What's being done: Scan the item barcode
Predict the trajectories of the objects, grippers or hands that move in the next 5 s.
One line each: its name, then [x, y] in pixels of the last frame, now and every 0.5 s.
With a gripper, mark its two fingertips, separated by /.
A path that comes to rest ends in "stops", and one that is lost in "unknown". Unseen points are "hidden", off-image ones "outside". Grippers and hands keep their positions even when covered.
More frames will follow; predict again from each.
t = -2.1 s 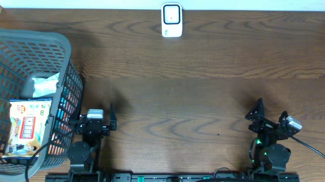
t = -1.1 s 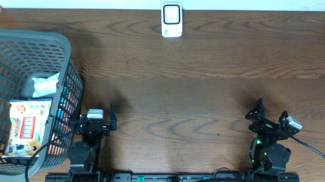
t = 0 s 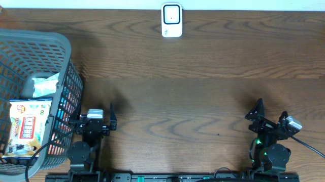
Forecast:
robot's left gripper: [82, 103]/[110, 104] [82, 103]/[110, 104] [81, 102]/[110, 104] [89, 99]/[117, 104] [92, 94]/[121, 103] [97, 76]/[123, 82] [118, 74]/[138, 81] [119, 73]/[139, 76] [108, 54]/[131, 56] [66, 40]/[96, 27] [15, 60]/[40, 32]

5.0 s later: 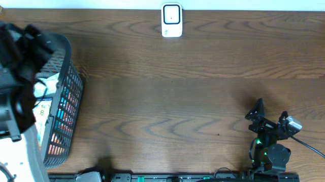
robot's left gripper: [15, 60]/[40, 32] outside/[3, 72] [21, 125]/[27, 97] [39, 136]/[43, 110] [44, 150]/[51, 125] [39, 153]/[48, 133] [54, 156]/[61, 137] [61, 149]/[62, 147] [21, 118]/[21, 116] [60, 63]/[62, 60] [142, 74]/[144, 74]

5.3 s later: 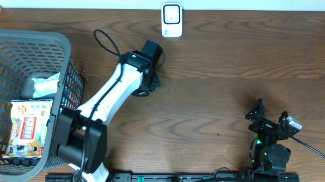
robot's left gripper: [146, 89]/[148, 88] [153, 94]/[155, 93] [157, 96]/[159, 96] [160, 95]/[164, 93] [149, 93]/[172, 84] [141, 65]/[168, 60] [66, 56]/[91, 37] [21, 106]/[28, 74] [28, 126]/[30, 98] [27, 137]/[28, 111] [34, 144]/[33, 121]

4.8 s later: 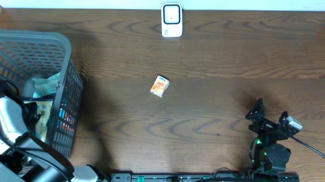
colourful snack bag: [29, 129] [27, 131] [26, 125] [29, 77] [101, 53] [176, 77] [185, 97] stops
robot's left gripper: [30, 143]/[30, 118] [33, 141]/[32, 129] [34, 127]/[34, 126] [8, 84]/[9, 83] [101, 54]/[102, 54] [180, 77]/[180, 77] [179, 91]/[184, 94] [170, 83]/[190, 93] [107, 59]/[140, 63] outside/[19, 59] [34, 95]/[46, 71]

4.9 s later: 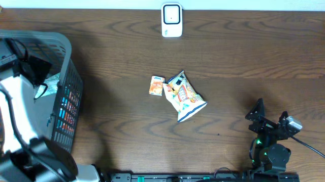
light teal wipes packet: [47, 85] [47, 86] [44, 85] [41, 72] [77, 55] [129, 79] [148, 97] [151, 100] stops
robot's left gripper: [30, 93]/[42, 69] [47, 97]/[57, 76] [53, 90]/[54, 87] [17, 72]/[18, 69] [95, 55]/[99, 53] [129, 82]/[132, 80] [148, 102]/[151, 101] [138, 98]/[162, 93] [43, 77]/[69, 53] [30, 123]/[18, 95] [59, 131]/[50, 111]

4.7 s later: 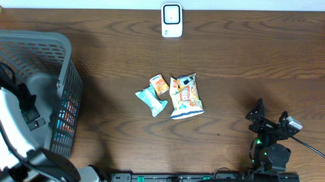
blue Listerine mouthwash bottle: [62, 112] [62, 112] [58, 111] [49, 103] [39, 99] [31, 97] [25, 67] [96, 70] [159, 80] [168, 97] [170, 102]
red snack packet: [67, 116] [67, 116] [65, 116] [56, 112] [57, 114] [66, 122] stops
robot's left gripper: [38, 125]/[26, 102] [62, 129]/[52, 110] [59, 126]/[52, 114] [49, 122]/[47, 107] [17, 105]/[17, 87] [16, 109]/[17, 90] [5, 72]/[5, 54] [105, 47]/[114, 37] [152, 79]/[167, 77] [165, 95]/[178, 97] [163, 90]/[185, 94]

